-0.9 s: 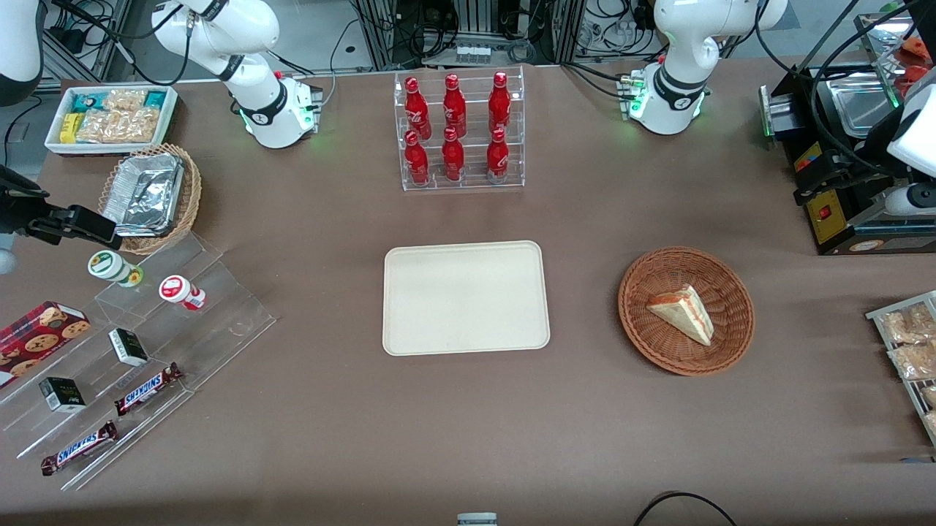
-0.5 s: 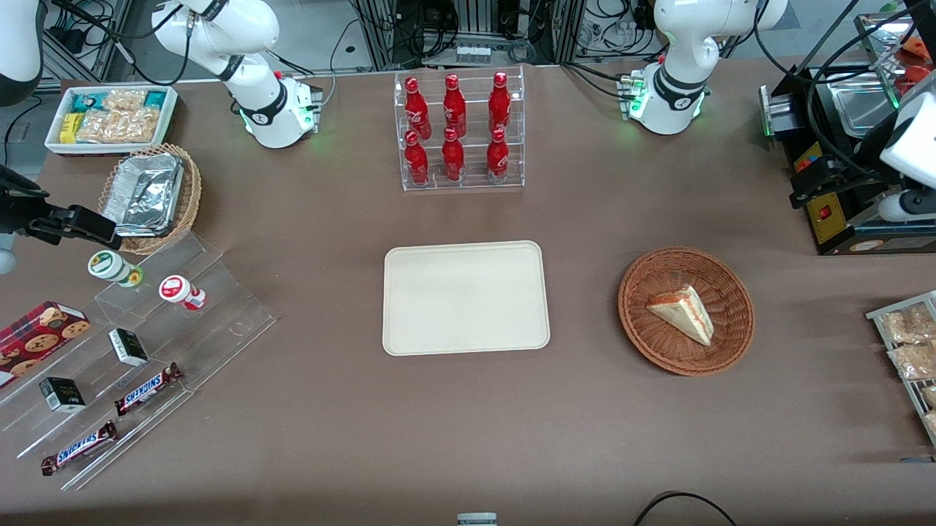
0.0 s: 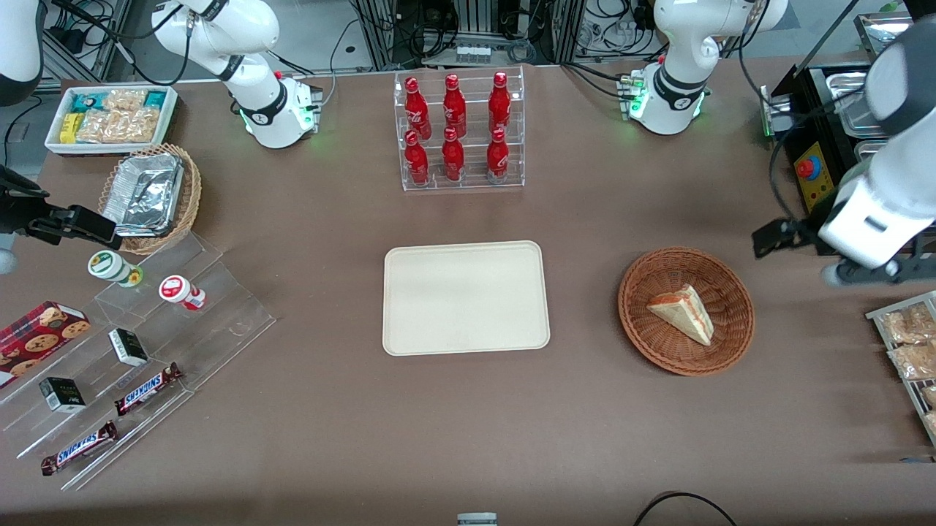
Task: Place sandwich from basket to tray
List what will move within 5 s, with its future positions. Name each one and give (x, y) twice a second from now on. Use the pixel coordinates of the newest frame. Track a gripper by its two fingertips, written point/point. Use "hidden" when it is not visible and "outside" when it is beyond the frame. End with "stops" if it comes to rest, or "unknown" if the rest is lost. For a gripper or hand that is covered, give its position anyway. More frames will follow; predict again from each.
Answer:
triangular sandwich: (683, 314) (683, 314) (683, 314) (683, 314) (683, 314) (683, 314) (683, 315) (689, 314) (693, 311) (639, 309) (568, 310)
gripper: (756, 256)/(814, 252) (714, 309)/(759, 295) (694, 315)/(727, 293) (685, 310)/(714, 286) (680, 315)/(707, 291) (675, 314)/(702, 290) (674, 315)/(699, 292) (683, 312)/(694, 302) (704, 302)/(710, 298) (640, 296)/(647, 292) (555, 289)/(563, 287)

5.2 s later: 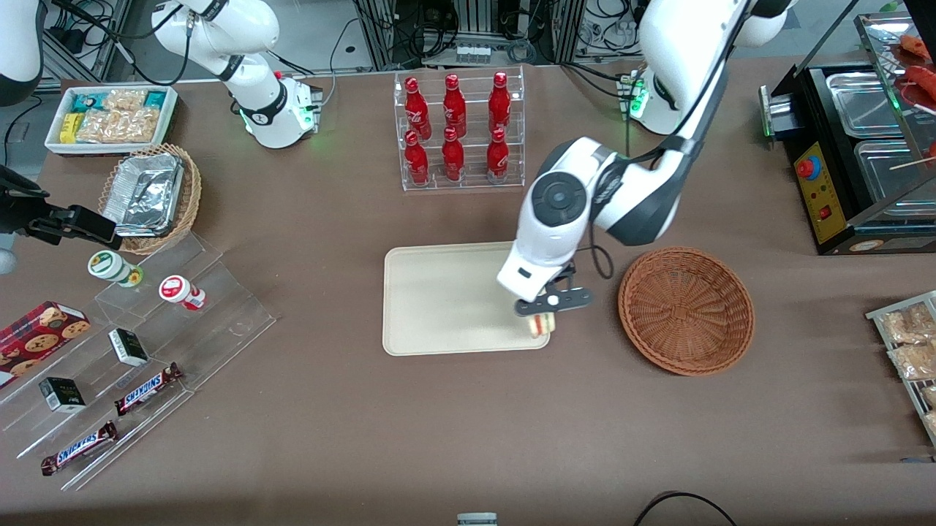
triangular sandwich: (538, 311) (500, 303) (474, 296) (470, 294) stops
gripper: (531, 288)/(538, 286) (495, 283)/(502, 283) (471, 280)/(478, 280) (464, 278)/(471, 278) (464, 279)/(475, 280) (447, 278)/(484, 282) (447, 276)/(491, 275) (545, 282)/(595, 270) (641, 265)/(695, 253) (743, 243)/(801, 239) (780, 227)/(839, 226)

